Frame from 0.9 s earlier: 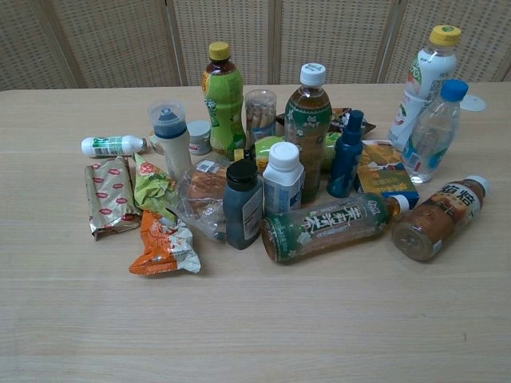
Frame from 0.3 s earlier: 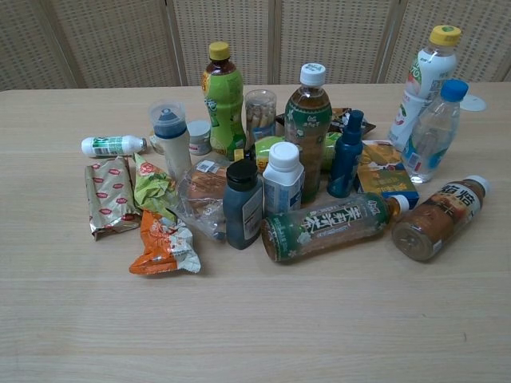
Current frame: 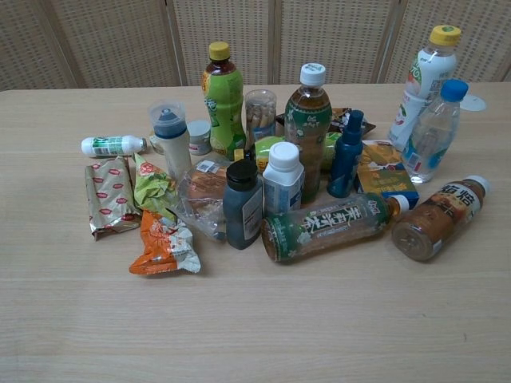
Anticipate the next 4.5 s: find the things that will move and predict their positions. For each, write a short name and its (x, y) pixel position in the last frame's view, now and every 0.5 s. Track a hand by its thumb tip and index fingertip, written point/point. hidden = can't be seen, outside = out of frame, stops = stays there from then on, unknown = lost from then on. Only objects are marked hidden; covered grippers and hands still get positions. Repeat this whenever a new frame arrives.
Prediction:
gold foil snack packet with red logos: (112, 197) (112, 197) (112, 197) (105, 201) (84, 219) (84, 219) (84, 219) (84, 219) (78, 223) (58, 229)
five-fingered robot hand: outside (0, 197)/(54, 132) (60, 207)/(113, 146) (62, 225)/(115, 167) (0, 247)/(59, 188) (0, 237)/(50, 173) (33, 245)/(97, 183) (42, 247)/(111, 188) (44, 250)/(101, 201) (40, 239)/(73, 209)

